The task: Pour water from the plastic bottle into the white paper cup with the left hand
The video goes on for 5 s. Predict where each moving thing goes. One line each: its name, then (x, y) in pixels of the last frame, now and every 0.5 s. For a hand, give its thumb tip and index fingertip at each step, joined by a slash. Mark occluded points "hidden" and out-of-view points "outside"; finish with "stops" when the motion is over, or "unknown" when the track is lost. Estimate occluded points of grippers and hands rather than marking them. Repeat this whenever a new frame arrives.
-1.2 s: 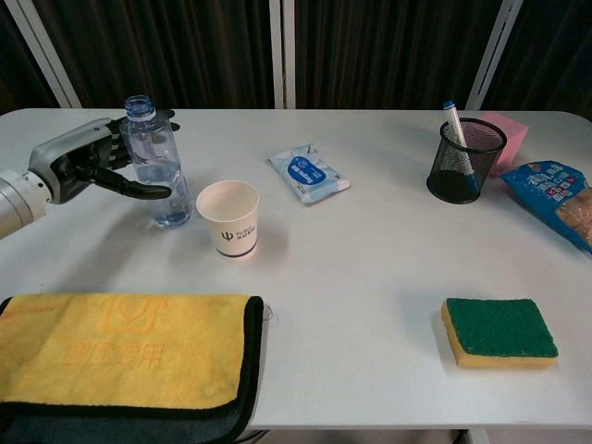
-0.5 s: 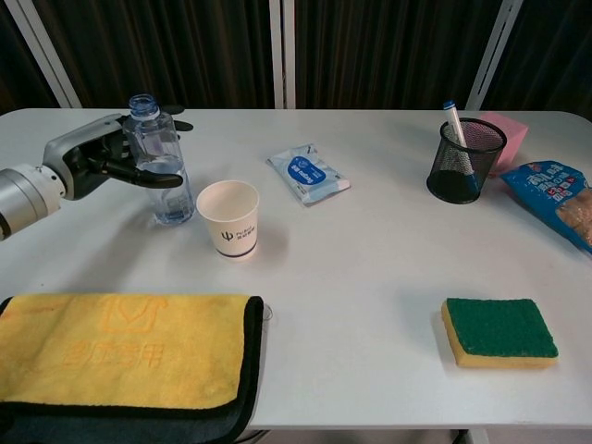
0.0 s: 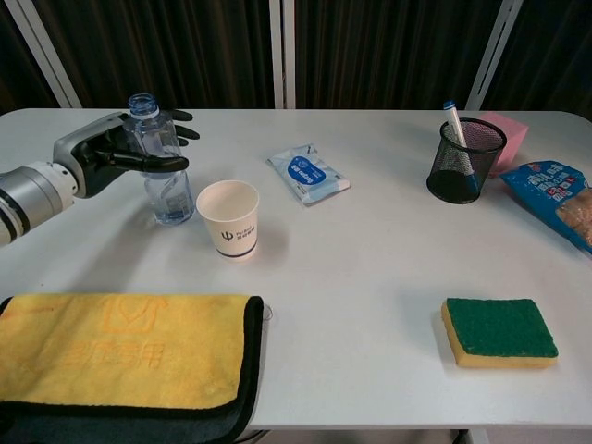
clear plastic water bottle: (161, 162) (161, 163) (160, 163) (159, 161) (154, 146) (139, 141) (136, 146) (144, 151) (159, 155) (164, 157) (166, 158)
five-fingered robot hand: (187, 163)/(191, 117) (191, 159)/(193, 133) (193, 152)/(188, 142) (191, 143)/(183, 134) (190, 130)/(182, 118) (182, 142)/(175, 123) (178, 162)/(176, 132) (182, 174)/(185, 132) (191, 181)/(198, 138) (192, 184)/(203, 141) (191, 184)/(206, 142)

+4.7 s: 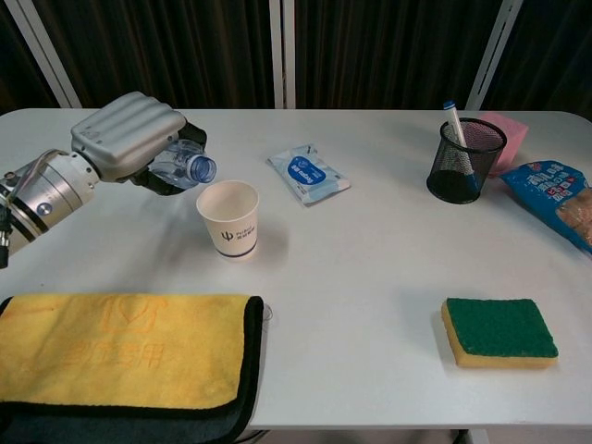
clear plastic water bottle: (166, 158) (166, 158) (165, 157) (166, 154) (156, 143) (114, 128) (97, 148) (96, 154) (92, 155) stops
five-fingered robot hand: (192, 184)/(204, 142) (190, 184)/(206, 142) (188, 183)/(207, 140) (190, 180)/(206, 135) (195, 158)/(195, 126) (152, 112)/(143, 104) (127, 120)/(117, 117) (139, 136)/(124, 97) (132, 134)/(100, 79) (115, 128)/(71, 65) (46, 104)/(14, 61)

